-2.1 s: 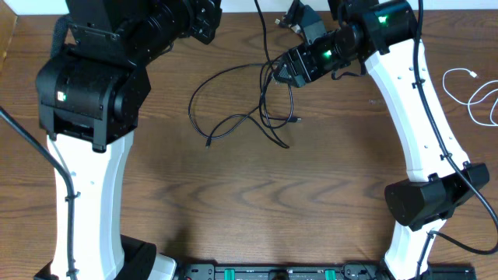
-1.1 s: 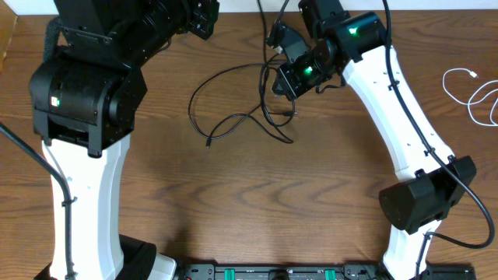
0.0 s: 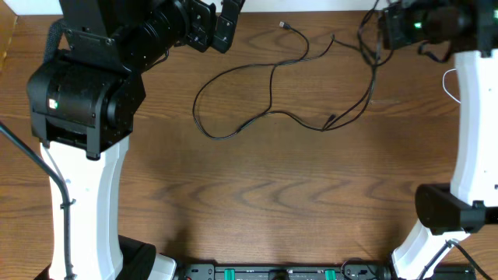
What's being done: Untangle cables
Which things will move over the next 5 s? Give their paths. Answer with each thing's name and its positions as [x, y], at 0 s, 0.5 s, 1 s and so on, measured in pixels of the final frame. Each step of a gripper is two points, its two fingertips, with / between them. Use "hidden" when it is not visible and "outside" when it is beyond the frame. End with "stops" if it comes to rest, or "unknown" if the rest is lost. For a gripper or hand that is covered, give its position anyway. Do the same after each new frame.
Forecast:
long black cable: [276, 93] [278, 93] [276, 96] [269, 106] [272, 115] [272, 115] [272, 113] [255, 93] [231, 93] [219, 103] [171, 129]
short black cable: [364, 68] [364, 67] [354, 68] [321, 77] [331, 84] [331, 84] [330, 82] [320, 77] [351, 71] [362, 85] [370, 69]
robot's left gripper: outside [241, 3]/[278, 30] [291, 46]/[300, 81] [311, 56]/[311, 92] [305, 36]/[308, 75] [305, 37]/[309, 75] [315, 57]/[316, 59] [228, 10]/[229, 11] outside outside outside
robot's right gripper: [384, 22]/[384, 22] [393, 11]/[393, 11] [367, 13]/[367, 13] [333, 13]/[333, 13] [339, 23]/[339, 23] [332, 26]/[332, 26] [332, 26]/[332, 26] [343, 22]/[343, 22] [398, 27]/[398, 27] [378, 50]/[378, 50] [394, 30]/[394, 30]

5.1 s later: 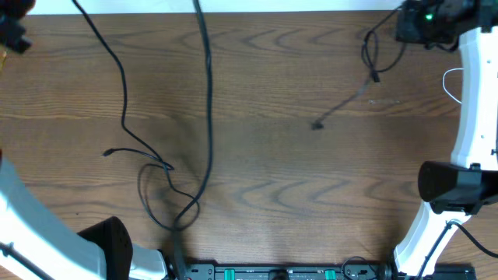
long black cable: [163, 132] [206, 117] [216, 128] [225, 121] [250, 119] [278, 108] [300, 113] [310, 114] [304, 115] [297, 115] [291, 116]
short black cable: [371, 66] [467, 86] [486, 140] [484, 148] [477, 148] stops
robot's left gripper: outside outside outside outside outside outside [355, 11]/[356, 12] [366, 35]/[366, 36] [348, 24]/[349, 25] [338, 19]/[339, 20] [313, 20]/[320, 27]
robot's right gripper: [404, 30]/[404, 30] outside outside outside outside outside [462, 52]/outside [437, 70]/[491, 57] [421, 65]/[473, 50] [363, 56]/[404, 42] [352, 48]/[393, 31]

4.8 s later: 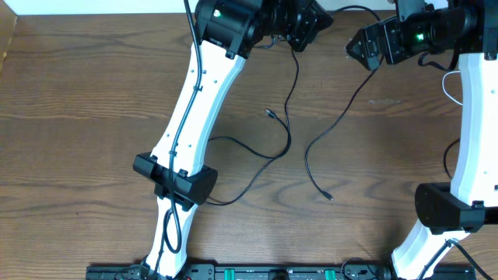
robot's left gripper: [329, 21]/[330, 22] [290, 20]/[314, 44] [261, 46]/[284, 69] [263, 73]/[280, 87] [280, 81]/[295, 90] [279, 70]/[296, 79] [281, 88]/[294, 95] [282, 95]/[283, 95] [311, 87]/[312, 88] [315, 65]/[316, 66] [286, 36]/[288, 37]
robot's right gripper: [349, 49]/[388, 32] [350, 51]/[389, 36] [325, 61]/[360, 48] [335, 48]/[371, 36] [353, 23]/[399, 7] [348, 24]/[392, 7] [363, 22]/outside [362, 20]/outside outside [416, 3]/outside [369, 43]/[419, 18]

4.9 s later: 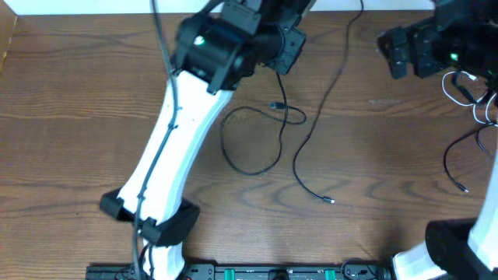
long black cable: [292, 110] [285, 121] [283, 126] [294, 127] [344, 130] [389, 138] [406, 143] stops
robot's left gripper: [290, 38]/[292, 39] [268, 43]/[270, 44] [283, 53]/[284, 55] [285, 54]/[287, 55] [225, 12]/[279, 43] [217, 1]/[270, 28] [226, 13]/[276, 40] [232, 16]/[282, 40] [233, 20]/[282, 45] [234, 34]/[272, 55] [199, 18]/[243, 37]
robot's right gripper: [378, 42]/[433, 19] [336, 37]/[372, 3] [331, 25]/outside [348, 10]/[348, 10] outside outside outside outside outside outside [354, 81]/[380, 77]

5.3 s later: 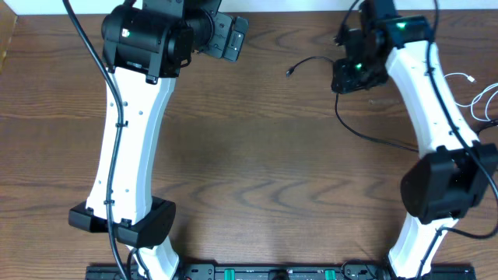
long black cable: [408, 141] [408, 141] [408, 141] [408, 141] [408, 141] [408, 141] [411, 141] [423, 146] [434, 152] [440, 154] [440, 154]
robot's left gripper: [192, 13]/[239, 33] [192, 14]/[239, 33] [196, 14]/[242, 34] [198, 15]/[244, 35] [196, 12]/[244, 34] [197, 13]/[245, 34] [197, 13]/[245, 34] [197, 13]/[245, 34] [197, 12]/[245, 33] [198, 10]/[245, 31] outside/[247, 19]
robot's right gripper: [333, 88]/[344, 86] [331, 94]/[331, 94] [326, 104]/[326, 104] [326, 101]/[326, 101] [328, 97]/[328, 97] [328, 99]/[328, 99] [341, 99]/[341, 99] [388, 102]/[388, 102] [453, 121]/[453, 121] [496, 119]/outside [388, 65]/[413, 64]

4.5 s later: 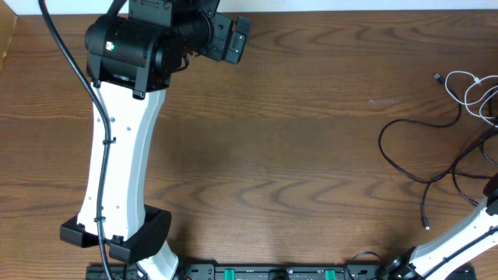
robot's left gripper: [198, 10]/[245, 31] outside/[247, 19] outside outside outside outside/[202, 1] outside/[74, 17] [89, 133]/[142, 123] [117, 169]/[161, 160] [122, 172]/[165, 165] [122, 172]/[165, 165]
robot's right gripper: [496, 119]/outside [388, 65]/[413, 64] [321, 20]/[362, 7] [323, 32]/[367, 20] [323, 37]/[368, 25] stops

